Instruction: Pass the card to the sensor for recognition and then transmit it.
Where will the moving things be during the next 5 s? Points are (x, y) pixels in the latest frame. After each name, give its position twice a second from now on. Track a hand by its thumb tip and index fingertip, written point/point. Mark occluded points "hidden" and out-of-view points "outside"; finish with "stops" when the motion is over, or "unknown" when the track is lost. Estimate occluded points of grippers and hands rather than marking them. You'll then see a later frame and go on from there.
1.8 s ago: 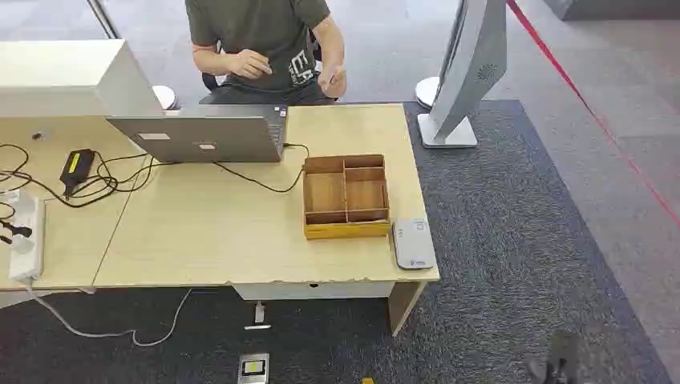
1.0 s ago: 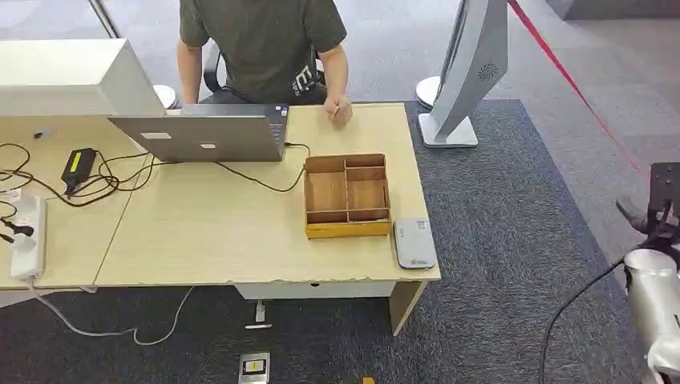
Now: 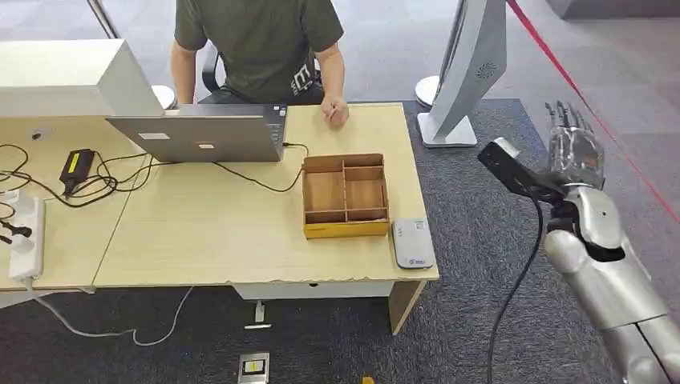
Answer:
small white card: (333, 112) (334, 114) (336, 111) (359, 126) (381, 140) (400, 151) (405, 150) (407, 154) (412, 171) (419, 194) (422, 214)
robot hand: (515, 168)/(547, 103) (438, 154)/(448, 76) (394, 155)/(389, 81) (398, 155)/(391, 86) (402, 155)/(393, 90) (405, 154)/(395, 99) (404, 148)/(397, 120) (404, 151)/(398, 139) (409, 169)/(404, 162) (418, 192)/(412, 185) (426, 213)/(421, 205)
human hand on the right: (325, 112)/(331, 118) (327, 114)/(334, 119) (330, 112)/(337, 117) (352, 123)/(361, 127) (373, 133)/(385, 136) (390, 140)/(403, 141) (388, 135)/(401, 123) (359, 133)/(369, 129) (339, 133)/(344, 139) stops

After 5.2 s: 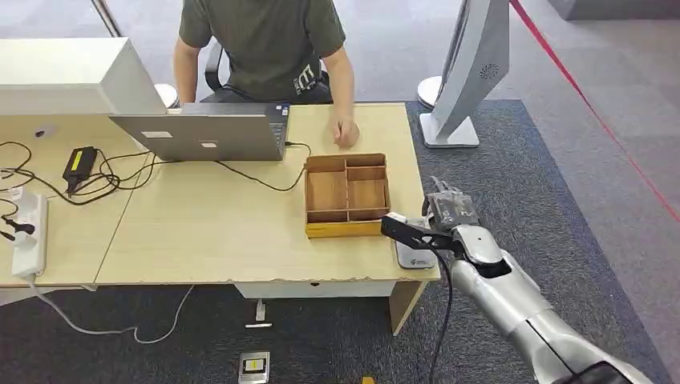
small white card: (423, 222) (423, 229) (419, 229) (428, 174) hidden hidden hidden hidden hidden hidden hidden
robot hand: (428, 221)/(424, 212) (430, 229)/(425, 223) (426, 230)/(421, 224) (430, 177)/(425, 165) (409, 146)/(401, 133) (343, 146)/(333, 133) (301, 154)/(292, 143) (293, 160)/(283, 150) (299, 160)/(291, 147) (302, 137)/(295, 116) (302, 121)/(297, 87)
human hand on the right: (337, 134)/(342, 139) (337, 134)/(342, 139) (336, 134)/(341, 139) (336, 134)/(341, 139) (339, 108)/(353, 115) (334, 118)/(343, 130) (300, 131)/(308, 144) (284, 139)/(292, 152) (290, 140)/(298, 150) (290, 117)/(299, 127) (297, 98)/(306, 108)

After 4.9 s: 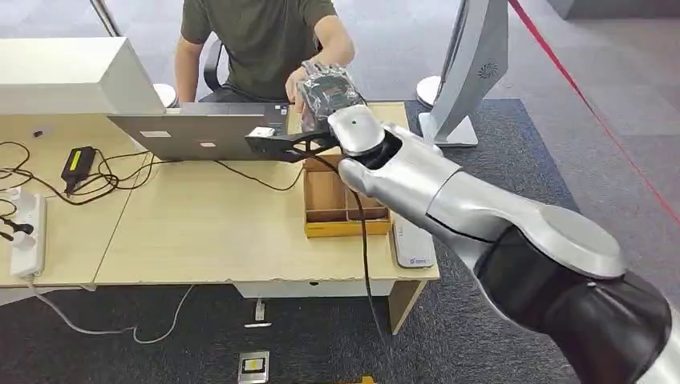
robot hand: (304, 119)/(297, 90) (296, 132)/(296, 74) (327, 215)/(338, 158) (354, 234)/(364, 162) (380, 254)/(392, 181) (407, 273)/(419, 199) (394, 284)/(408, 214) (362, 265)/(376, 198) (358, 257)/(369, 194) (355, 249)/(364, 190) (359, 248)/(361, 191)
human hand on the right: (290, 99)/(300, 109) (324, 93)/(334, 101) (327, 119)/(335, 124) (326, 133)/(337, 143) (322, 126)/(333, 135) (319, 119)/(328, 127) (315, 118)/(325, 128) (319, 122)/(326, 129) stops

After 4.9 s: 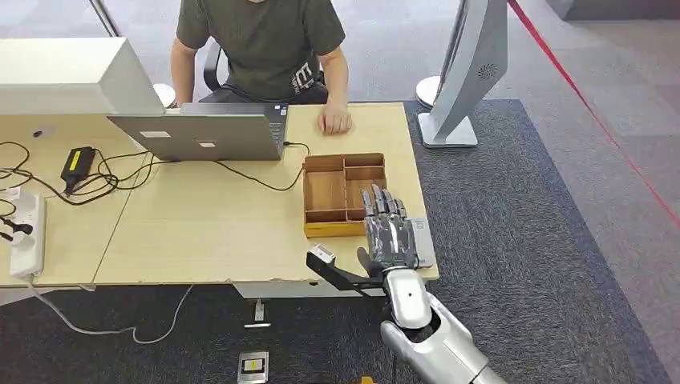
robot hand: (360, 248)/(362, 191) (355, 245)/(354, 190) (359, 244)/(355, 194) (363, 243)/(357, 198) stops

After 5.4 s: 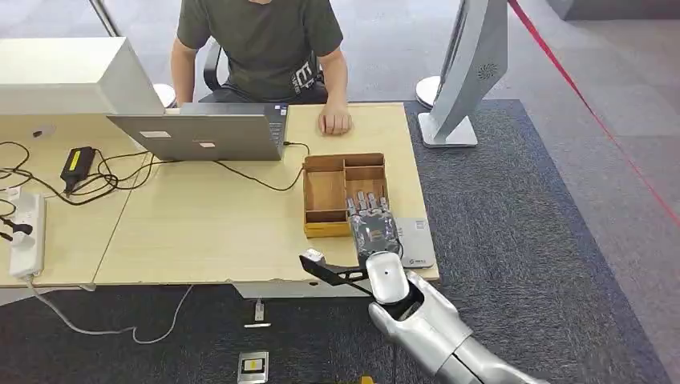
robot hand: (360, 240)/(350, 199) (351, 243)/(348, 200) (342, 247)/(345, 200) (333, 248)/(346, 199) (337, 248)/(351, 197) (356, 241)/(353, 193) (362, 226)/(352, 190) (364, 224)/(354, 196) stops

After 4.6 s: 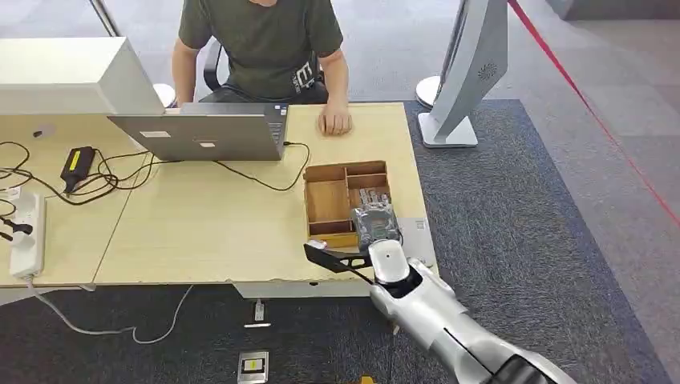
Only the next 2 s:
robot hand: (364, 223)/(355, 210) (363, 220)/(354, 208) (346, 185)/(336, 168) (325, 180)/(312, 163) (312, 167)/(300, 151)
human hand on the right: (320, 125)/(327, 134) (320, 125)/(327, 134) (320, 125)/(327, 134) (318, 111)/(327, 121) (302, 141)/(311, 152)

